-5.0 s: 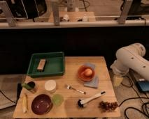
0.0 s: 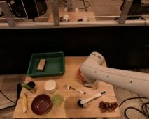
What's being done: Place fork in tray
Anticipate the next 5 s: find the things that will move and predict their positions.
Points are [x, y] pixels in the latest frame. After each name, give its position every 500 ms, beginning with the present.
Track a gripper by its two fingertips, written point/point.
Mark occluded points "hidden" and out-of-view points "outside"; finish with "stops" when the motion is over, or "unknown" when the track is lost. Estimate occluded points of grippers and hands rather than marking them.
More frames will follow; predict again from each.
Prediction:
robot's right gripper: [93, 88]/[81, 75] [91, 88]/[78, 75] [87, 87]/[75, 75] [84, 87]/[71, 76] [83, 88]/[70, 78] [82, 90]/[71, 80] [81, 91]/[70, 80] [79, 93]/[71, 80] [76, 94]/[74, 80] [74, 95]/[73, 81] [74, 96]/[74, 82]

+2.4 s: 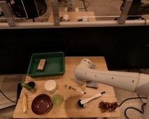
robot's right gripper: [82, 89]/[70, 79] [81, 90]/[70, 80] [79, 93]/[71, 80] [76, 94]/[74, 79] [75, 95]/[73, 80] [74, 96]/[74, 81] [74, 96]/[74, 84] [74, 88]/[74, 84] [74, 86]/[74, 82] [74, 90]/[74, 78] [74, 92]/[75, 77]

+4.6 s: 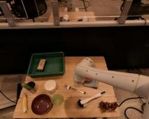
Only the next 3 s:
robot's right gripper: [74, 91]/[74, 77] [74, 92]/[75, 78] [74, 93]/[75, 78] [74, 95]/[75, 81] [74, 94]/[74, 85] [74, 90]/[74, 89] [74, 89]/[74, 89]

